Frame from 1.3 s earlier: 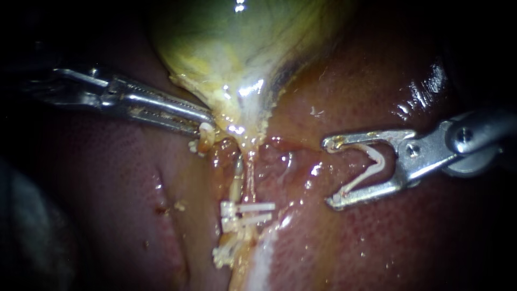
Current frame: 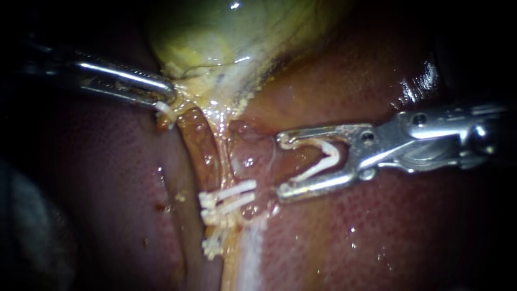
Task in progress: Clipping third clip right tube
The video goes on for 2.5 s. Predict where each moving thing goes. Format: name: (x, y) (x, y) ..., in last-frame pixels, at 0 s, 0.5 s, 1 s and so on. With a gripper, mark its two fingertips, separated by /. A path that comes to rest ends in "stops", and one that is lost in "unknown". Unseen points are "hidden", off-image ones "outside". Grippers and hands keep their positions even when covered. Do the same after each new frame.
white surgical clip: (313, 162) (279, 155) (245, 148) (217, 141) (214, 134) (217, 129)
right gripper: (277, 138)/(278, 194) (244, 134)/(241, 183) (211, 129)/(203, 173) (184, 125)/(174, 161) (183, 125)/(174, 145) (183, 123)/(178, 134)

